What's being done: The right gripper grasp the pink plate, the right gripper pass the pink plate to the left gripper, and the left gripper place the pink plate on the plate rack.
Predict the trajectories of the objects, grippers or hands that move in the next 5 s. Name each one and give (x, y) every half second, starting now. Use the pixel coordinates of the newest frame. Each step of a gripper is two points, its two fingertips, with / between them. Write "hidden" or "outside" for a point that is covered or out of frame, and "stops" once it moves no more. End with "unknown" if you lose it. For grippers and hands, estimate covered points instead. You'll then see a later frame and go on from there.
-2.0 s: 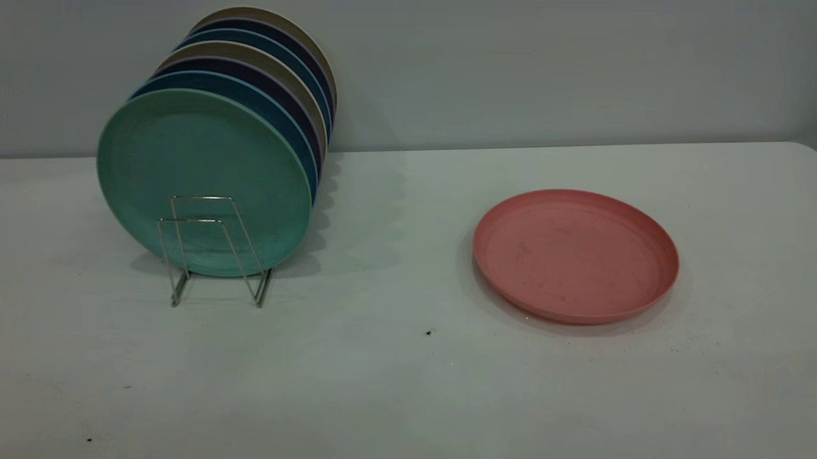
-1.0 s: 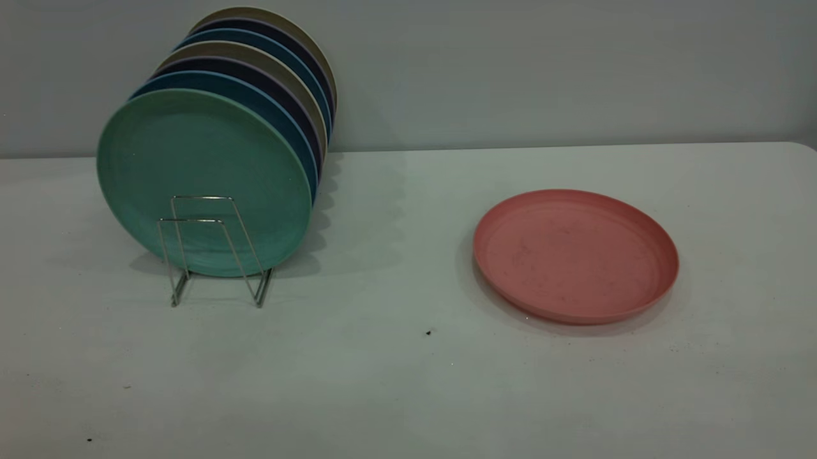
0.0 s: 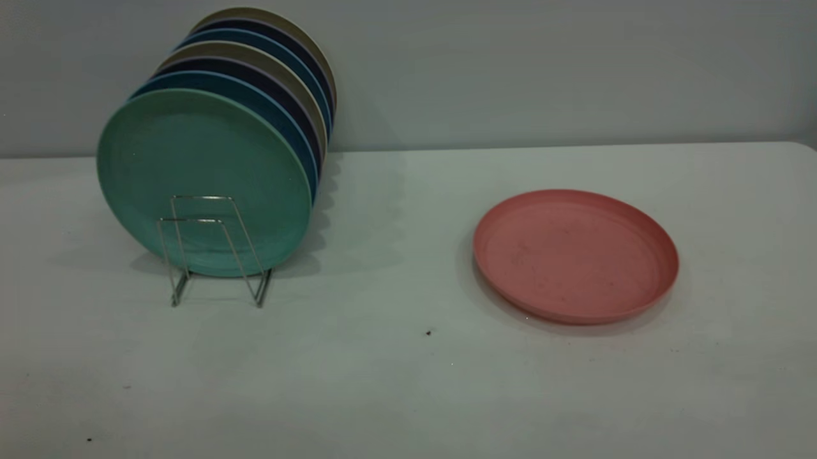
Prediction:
pink plate: (576, 256) (576, 256) (576, 256) (576, 256) (576, 256) (576, 256) (545, 252) (472, 216) (440, 188) (379, 167) (276, 146)
robot's left gripper: outside outside outside (109, 86)/(153, 79) (302, 144)/(344, 146) (336, 157)/(380, 159) (338, 156)/(381, 156) (341, 174)/(387, 168) (352, 179)/(388, 171) (371, 167)/(379, 165) (284, 100)/(290, 100)
robot's right gripper: outside outside outside (668, 194)/(713, 204) (677, 219)/(709, 240) (645, 252)/(671, 277) (625, 272)/(628, 274) (536, 231)/(536, 231) (525, 193)/(526, 194) (522, 181)/(527, 188) outside

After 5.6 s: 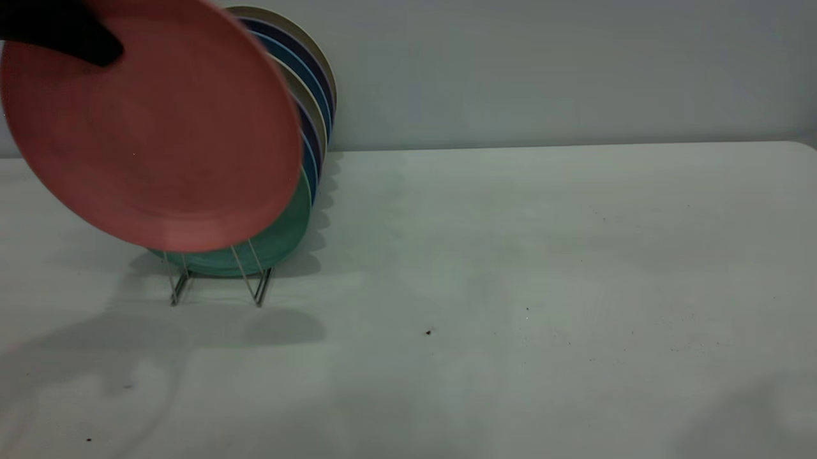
pink plate: (152, 121) (122, 98) (129, 103) (148, 131) (167, 163) (185, 195) (190, 204) stops
robot's left gripper: (110, 42)/(109, 50) (80, 15)/(78, 26) (103, 17)/(102, 27) (127, 60)/(126, 69) (138, 92)/(137, 102) (144, 102)/(141, 125) (143, 98)/(142, 122) outside outside outside outside

